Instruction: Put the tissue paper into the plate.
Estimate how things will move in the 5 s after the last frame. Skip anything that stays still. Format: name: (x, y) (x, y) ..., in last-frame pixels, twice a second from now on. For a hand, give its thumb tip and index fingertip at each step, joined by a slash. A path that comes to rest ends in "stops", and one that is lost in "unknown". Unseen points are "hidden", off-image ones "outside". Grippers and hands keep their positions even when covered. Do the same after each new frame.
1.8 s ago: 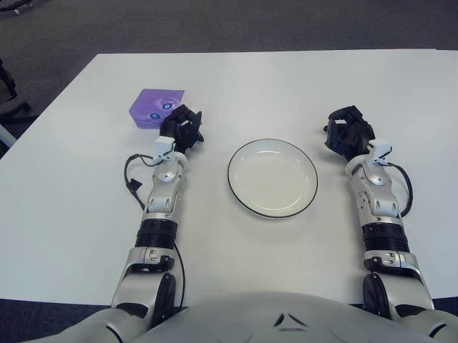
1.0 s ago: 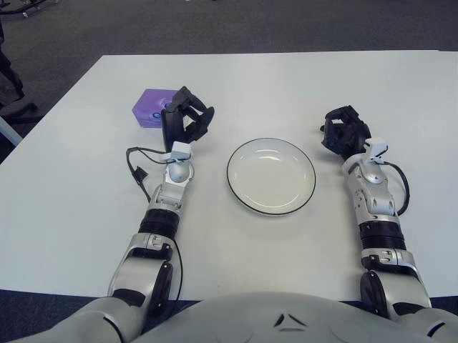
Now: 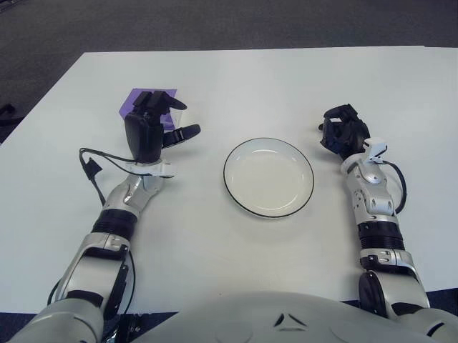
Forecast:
left robot hand: (199, 129)/(185, 107) (191, 136)/(180, 104) (181, 136)/(176, 93) (175, 131)/(172, 82) (173, 126)/(172, 74) (174, 124)/(176, 70) (175, 124)/(177, 69) (176, 120)/(174, 72) (178, 116)/(171, 74) (178, 113)/(167, 74) (177, 112)/(165, 76)

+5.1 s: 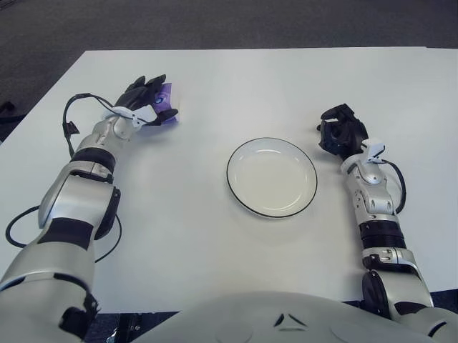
purple tissue pack: (150, 105) (163, 108) (190, 121) (206, 135) (212, 143) (213, 143) (212, 139) (207, 133) (206, 131) (204, 130) (205, 125)
left robot hand: (177, 111)/(165, 76) (186, 120)/(183, 82) (202, 139)/(215, 96) (209, 161)/(236, 117) (212, 174)/(248, 132) (212, 175)/(249, 132) (210, 169)/(242, 130) (207, 160)/(238, 121) (207, 159)/(238, 117) (208, 155)/(233, 116) (210, 149)/(231, 116)

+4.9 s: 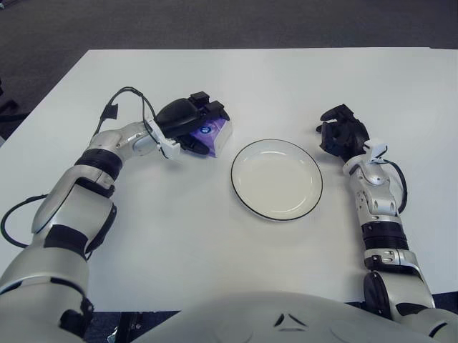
purple tissue pack: (203, 129) (214, 112) (232, 99) (279, 126) (298, 142) (292, 149) (282, 155) (276, 158) stops
left robot hand: (208, 152)/(229, 119) (217, 139)/(240, 103) (230, 131)/(257, 92) (263, 159)/(302, 124) (276, 177)/(320, 144) (273, 182)/(322, 152) (268, 185)/(321, 158) (268, 185)/(326, 156) (272, 180)/(335, 143) (259, 161)/(305, 96) (233, 139)/(261, 63)
right robot hand: (324, 121)/(317, 129) (327, 122)/(319, 129) (328, 122)/(321, 129) (328, 121)/(321, 128) (328, 120)/(321, 127) (328, 119)/(321, 127) (328, 118)/(321, 127) (328, 117)/(320, 127) (328, 115)/(321, 125) stops

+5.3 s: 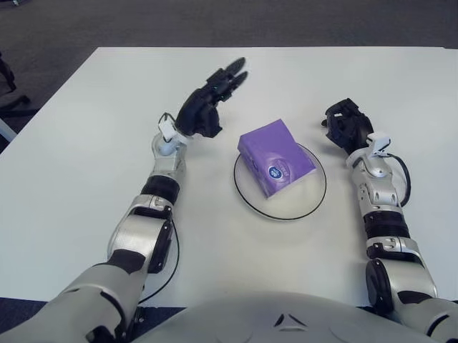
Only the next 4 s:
left robot hand: (217, 131)/(247, 74) (203, 119)/(223, 79) (198, 113)/(218, 101) (194, 103)/(209, 110) (192, 93)/(208, 115) (195, 99)/(208, 123) (198, 106)/(207, 131) (195, 109)/(201, 134) (193, 109)/(199, 133)

